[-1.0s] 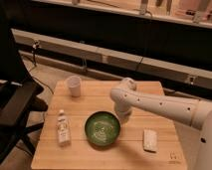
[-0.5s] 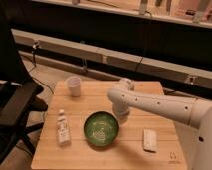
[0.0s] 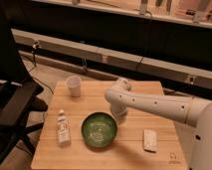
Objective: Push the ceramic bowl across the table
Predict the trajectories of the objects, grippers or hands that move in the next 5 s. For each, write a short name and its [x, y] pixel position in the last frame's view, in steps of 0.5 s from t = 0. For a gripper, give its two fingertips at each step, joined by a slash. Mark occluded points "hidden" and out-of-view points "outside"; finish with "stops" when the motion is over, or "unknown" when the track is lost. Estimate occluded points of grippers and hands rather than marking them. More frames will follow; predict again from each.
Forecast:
green ceramic bowl: [99, 130] [98, 131] [97, 131] [96, 131] [95, 132] [94, 132] [92, 132] [91, 133] [90, 133] [89, 133] [88, 134]
robot's right gripper: [119, 124]/[118, 123] [118, 124]/[117, 123] [117, 125]/[116, 124] [116, 125]/[115, 124] [115, 126]/[114, 125] [114, 126]/[113, 125] [113, 126]/[112, 125] [112, 127]/[111, 126] [111, 127]/[110, 126] [110, 127]/[109, 126] [109, 127]/[108, 127]

